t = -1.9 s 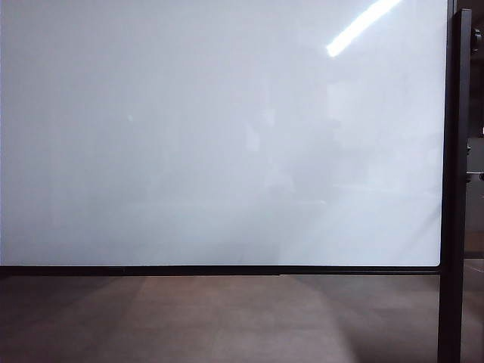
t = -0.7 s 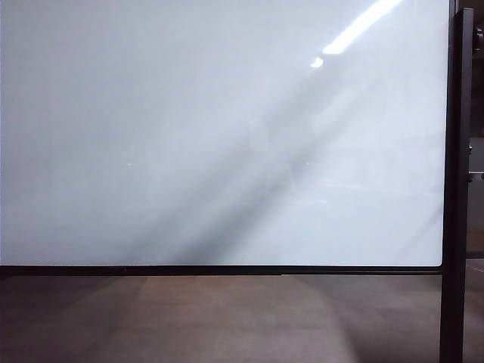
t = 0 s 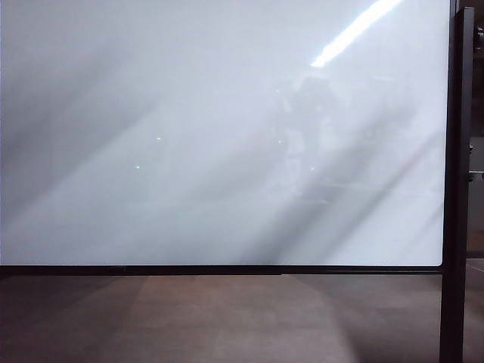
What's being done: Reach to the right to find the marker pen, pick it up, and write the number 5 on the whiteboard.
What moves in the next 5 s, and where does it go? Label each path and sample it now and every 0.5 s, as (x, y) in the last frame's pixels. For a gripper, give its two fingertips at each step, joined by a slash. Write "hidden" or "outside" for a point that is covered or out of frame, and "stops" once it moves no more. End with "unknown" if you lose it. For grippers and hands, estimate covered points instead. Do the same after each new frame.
marker pen: (479, 176) (479, 176) hidden hidden hidden hidden hidden hidden hidden (342, 0) (349, 11)
robot's left gripper: outside (255, 29)/(255, 29) (268, 75)/(268, 75) (267, 82)/(267, 82) (265, 92)/(265, 92) (265, 94)/(265, 94) (264, 99)/(264, 99) (243, 29)/(243, 29) outside outside outside
robot's right gripper: outside (469, 133)/outside (461, 164)/outside (463, 175)/outside (465, 173)/outside (467, 177)/outside (475, 174)/(479, 173) outside outside outside (353, 5)/(358, 5)

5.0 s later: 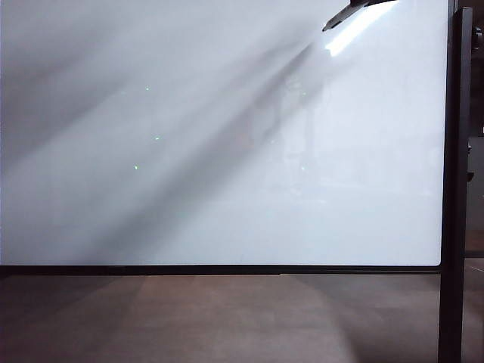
marker pen: (349, 11) (349, 18) (349, 23) (356, 23) (356, 12) (355, 2) (347, 5) (347, 11) (349, 10) (349, 17) (349, 24)
robot's right gripper: (353, 5)/(358, 5) (348, 16)/(354, 15) (349, 19)/(354, 18) (358, 21)/(364, 20) (369, 20)/(374, 19) outside outside (349, 9)/(354, 9) (350, 7)/(355, 6) (350, 13)/(355, 12) (347, 23)/(353, 22)

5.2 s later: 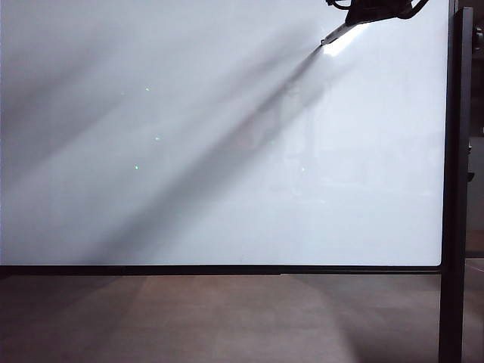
marker pen: (349, 26) (348, 23) (348, 35) (355, 45) (364, 47) (366, 49) (370, 55) (371, 74) (371, 79) (370, 78) (377, 43)
robot's right gripper: (347, 23)/(353, 22) (348, 18)/(353, 18) (349, 37)/(354, 36) (350, 43)/(355, 42) (370, 46)/(375, 45) (370, 48)/(375, 47) (373, 56)/(379, 55) (371, 77)/(377, 76) (373, 84)/(378, 83) (369, 83)/(374, 82) (375, 49)/(380, 48)

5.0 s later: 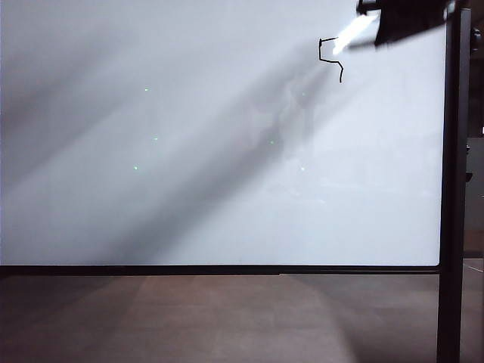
marker pen: (377, 43) (358, 47) (350, 57) (353, 65) (352, 67) (351, 64) (351, 70) (350, 76) (354, 74) (362, 75) (368, 76)
robot's right gripper: (374, 49)/(380, 48) (354, 47)/(359, 46) (350, 58)/(355, 58) (355, 65)/(360, 64) (352, 75)/(357, 74) (351, 67)/(356, 66) (351, 73)/(356, 72) (350, 79)/(355, 79) (355, 78)/(360, 77) (365, 78)/(370, 77) (372, 79)/(377, 78)

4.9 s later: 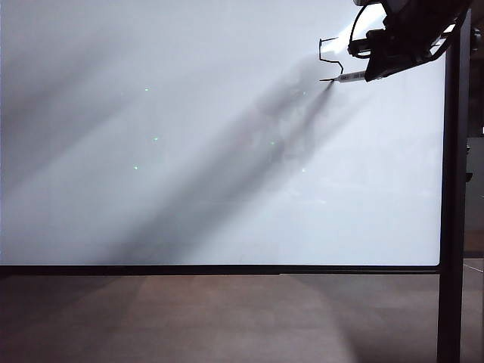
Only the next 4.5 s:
marker pen: (366, 75) (377, 70) (387, 23) hidden hidden hidden hidden (475, 69) (475, 115) (475, 132)
robot's left gripper: outside outside outside outside outside outside outside (22, 105)/(22, 105) (26, 148)/(26, 148) outside
robot's right gripper: (370, 79)/(375, 78) (380, 83)/(385, 81) (380, 42)/(386, 41) outside outside outside outside outside outside outside

